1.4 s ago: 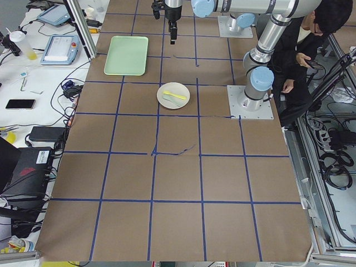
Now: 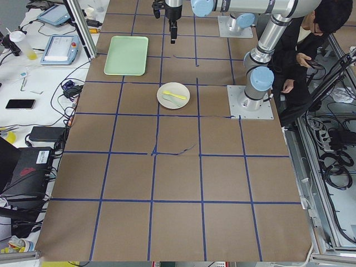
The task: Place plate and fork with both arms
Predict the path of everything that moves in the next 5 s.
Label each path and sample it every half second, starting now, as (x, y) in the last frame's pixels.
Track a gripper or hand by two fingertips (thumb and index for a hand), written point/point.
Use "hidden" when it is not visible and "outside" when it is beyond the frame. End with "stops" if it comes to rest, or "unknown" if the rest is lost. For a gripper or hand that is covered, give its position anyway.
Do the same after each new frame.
cream round plate: (174, 96) (174, 96) (174, 96) (174, 96) (174, 96) (174, 96) (174, 96) (170, 94) (165, 90) (152, 75) (141, 63)
yellow plastic fork: (174, 95) (174, 95) (174, 95) (174, 95) (174, 95) (174, 95) (174, 95) (171, 93) (167, 90) (153, 75) (146, 66)
pale green spoon: (171, 100) (171, 100) (171, 100) (171, 100) (171, 100) (171, 100) (171, 100) (168, 98) (165, 96) hidden hidden
robot's left gripper: (173, 44)/(171, 33) (173, 44)/(171, 33) (173, 44)/(171, 33) (173, 46)/(171, 35) (173, 76)/(173, 65) (174, 105)/(176, 94) (173, 113)/(174, 104) (172, 111)/(172, 109) (164, 103)/(164, 102) (153, 87)/(153, 87) (139, 71)/(139, 71)

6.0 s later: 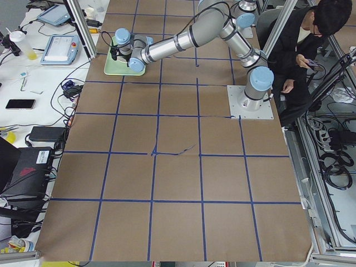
human hand on the right: (309, 61)/(310, 68) (309, 60)/(310, 69) (310, 60)/(309, 69) (312, 60)/(312, 70) (314, 61)/(314, 70) (318, 62)/(318, 72) (323, 64)/(323, 74) (329, 66)/(328, 77) (331, 69)/(329, 79) (328, 70)/(326, 80) (326, 72)/(324, 82)
robot's left gripper: (130, 64)/(130, 63) (130, 67)/(129, 58) (144, 63)/(143, 52) (163, 49)/(162, 38) (166, 49)/(165, 38) stops
robot's right gripper: outside outside outside outside (160, 8)/outside (140, 29)/(141, 21) (130, 45)/(133, 37) (132, 55)/(134, 48) (134, 57)/(135, 52) (134, 56)/(135, 54) (134, 54)/(135, 51)

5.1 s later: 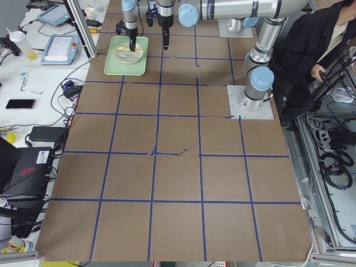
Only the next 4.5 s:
yellow plastic fork: (129, 49) (130, 47) (131, 45) stops
human hand on the right: (325, 72)/(323, 82) (322, 75)/(319, 85) (318, 78)/(314, 88) (314, 81)/(309, 91) (312, 81)/(306, 91) (309, 82)/(302, 91) (304, 79)/(298, 88) (301, 75)/(295, 84) (303, 65)/(301, 73) (305, 57)/(305, 65)
robot's right gripper: (134, 53)/(135, 51) (137, 44)/(137, 41) (139, 42)/(139, 40) (137, 45)/(137, 43) (139, 42)/(139, 35) (153, 19)/(154, 11) (172, 1)/outside outside stops

